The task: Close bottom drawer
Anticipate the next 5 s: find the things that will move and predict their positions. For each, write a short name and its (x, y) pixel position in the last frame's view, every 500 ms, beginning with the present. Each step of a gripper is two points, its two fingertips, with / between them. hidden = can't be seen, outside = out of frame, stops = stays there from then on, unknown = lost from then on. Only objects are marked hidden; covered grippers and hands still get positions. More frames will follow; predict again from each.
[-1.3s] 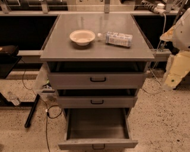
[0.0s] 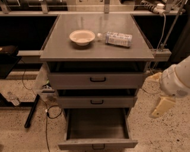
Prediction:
robot gripper with yellow fingers: (146, 79)/(151, 116) (144, 101)/(147, 116) (143, 110)/(144, 113) (139, 113)/(140, 116) (135, 121)/(136, 124) (131, 125)/(132, 129) (129, 129)/(129, 133) (128, 133)/(128, 136) (127, 140)/(128, 143) (125, 145)/(126, 147) (122, 147)/(123, 149)

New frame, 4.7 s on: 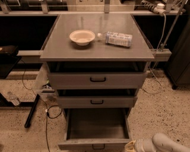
gray drawer with black handle: (98, 128) (98, 128) (98, 128) (98, 128) (98, 128) (98, 127) (97, 124) (97, 115) (97, 109) stops
robot gripper with yellow fingers: (125, 147)/(125, 149) (121, 147)/(122, 149) (119, 147)/(120, 149) (118, 146)/(119, 148) (118, 146)/(119, 148) (118, 144)/(119, 149) (118, 139)/(121, 151) (116, 132)/(117, 148) (113, 131)/(113, 135) (114, 122)/(114, 124) (115, 121)/(115, 122)

